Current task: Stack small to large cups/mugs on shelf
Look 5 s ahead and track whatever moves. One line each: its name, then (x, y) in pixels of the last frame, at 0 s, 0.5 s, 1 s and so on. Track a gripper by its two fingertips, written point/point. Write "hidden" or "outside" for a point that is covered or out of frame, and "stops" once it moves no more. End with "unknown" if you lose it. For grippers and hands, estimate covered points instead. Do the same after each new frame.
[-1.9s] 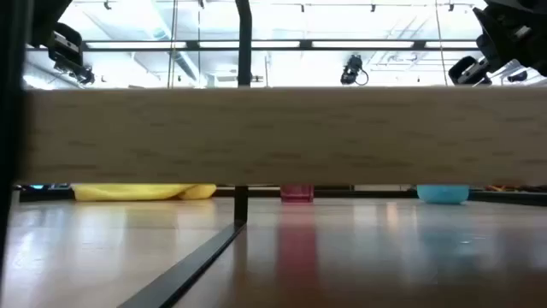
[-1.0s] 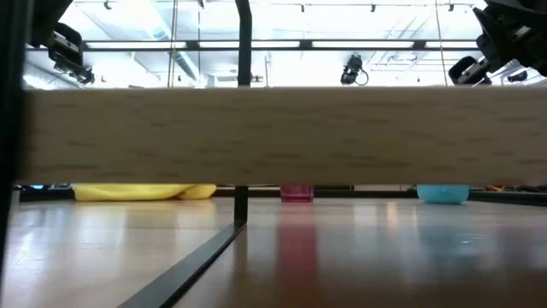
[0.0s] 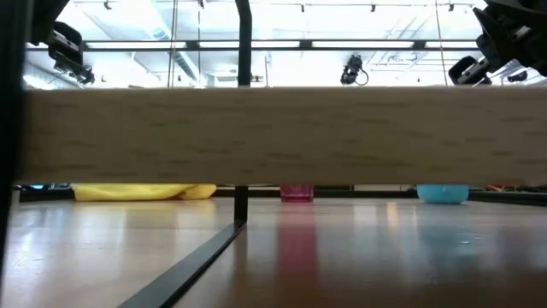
robot's right gripper: (485, 12)/(475, 22) outside/(437, 3) outside outside outside outside/(428, 8) (448, 10)/(445, 26) (457, 13)/(452, 29) (454, 15)/(449, 30) stops

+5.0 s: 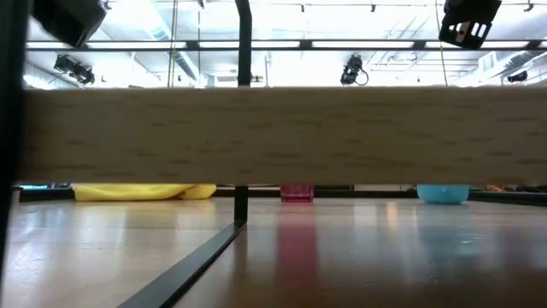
clear glass mug: hidden (60, 21) hidden hidden hidden (366, 26) (352, 30) (341, 33) (334, 38) (328, 41) (353, 37)
robot's left gripper: outside outside outside outside outside (310, 11)/(310, 11) (297, 32)/(297, 31) (292, 26)/(292, 25) (296, 39)/(296, 39) (292, 65)/(292, 65) (310, 48)/(312, 43)
robot's right gripper: (451, 17)/(446, 32) (451, 17)/(446, 32) (442, 23)/(438, 37) (439, 26)/(436, 39) (439, 53)/(438, 63) (465, 47)/(461, 58) (492, 72)/(487, 82) (505, 10)/(492, 29) (485, 9)/(467, 32) (422, 29)/(409, 54) (417, 56)/(405, 78)

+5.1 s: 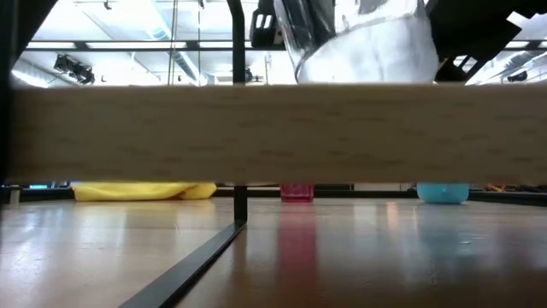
clear glass mug: (359, 36) (351, 38) (351, 38) (351, 38) (351, 38) (351, 38) (351, 38) (355, 38) (397, 38) (403, 36) (398, 36)
robot's left gripper: (316, 46)/(319, 39) (325, 49)/(334, 29) (304, 21)/(313, 0) (243, 23)/(246, 15) (170, 79)/(172, 77) (151, 109)/(153, 108) (160, 144)/(161, 142) (166, 143)/(167, 142) (173, 141)/(174, 140) stops
robot's right gripper: (417, 56)/(405, 79) (426, 74)/(413, 94) (432, 54)/(421, 76) outside/(429, 17) outside/(398, 14) outside/(367, 17) (352, 21)/(348, 41) (358, 69)/(355, 85) (357, 82)/(356, 88) (364, 80)/(363, 86) (364, 78)/(365, 85)

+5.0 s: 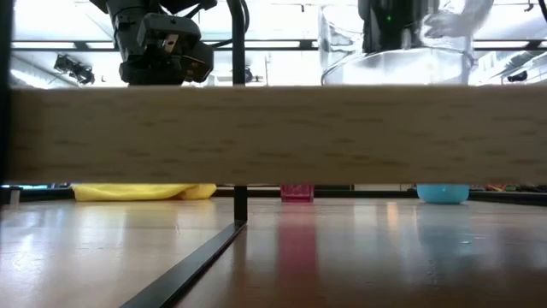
robot's left gripper: (174, 140)/(176, 139) (174, 140)/(176, 139) (174, 140)/(176, 139) (174, 140)/(176, 138) (178, 139)/(179, 137) (183, 137)/(185, 135) (188, 136)/(189, 135) (200, 138)/(201, 137) (203, 136)/(205, 134) stops
robot's right gripper: (364, 78)/(365, 85) (363, 78)/(365, 85) (363, 75)/(365, 88) (363, 59)/(366, 80) (398, 41)/(398, 58) (398, 40)/(403, 46) (429, 31)/(436, 36) (457, 65)/(466, 67) (468, 133)/(478, 134) (460, 150)/(472, 152) (455, 162)/(467, 162)

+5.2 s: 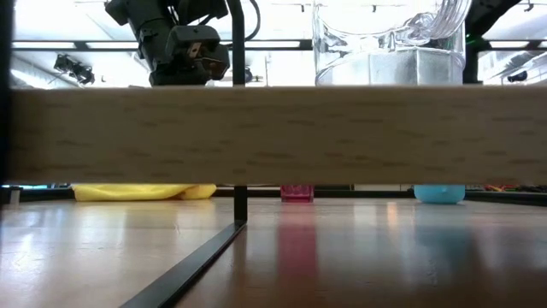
light blue cup: (439, 175) (438, 175) (438, 175) hidden (460, 27) (487, 27) (527, 32) (536, 38) (544, 41) stops
robot's right gripper: (457, 168)/(469, 167) (458, 171)/(464, 170) (458, 169)/(459, 169) (450, 125)/(451, 125) (453, 56)/(454, 56) (512, 28)/(513, 29) outside outside outside outside outside

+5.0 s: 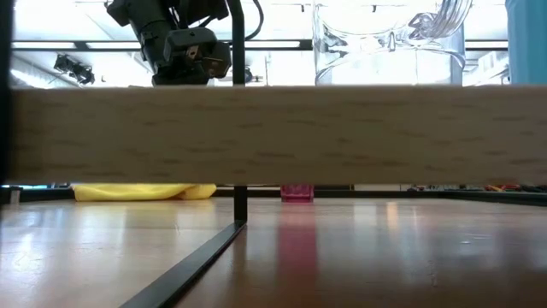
robot's left gripper: (208, 136)/(209, 135) (208, 136)/(208, 135) (208, 136)/(208, 135) (208, 137)/(209, 135) (208, 137)/(209, 135) (215, 137)/(216, 136) (196, 147)/(197, 146) (184, 151)/(185, 150) (191, 148)/(192, 147) (194, 147)/(195, 146) (195, 146)/(196, 146)
robot's right gripper: outside outside outside outside outside (395, 19)/(400, 22) (335, 27)/(338, 30) (315, 91)/(320, 94) (322, 123)/(330, 125) (313, 128)/(323, 131) (309, 141)/(318, 144)

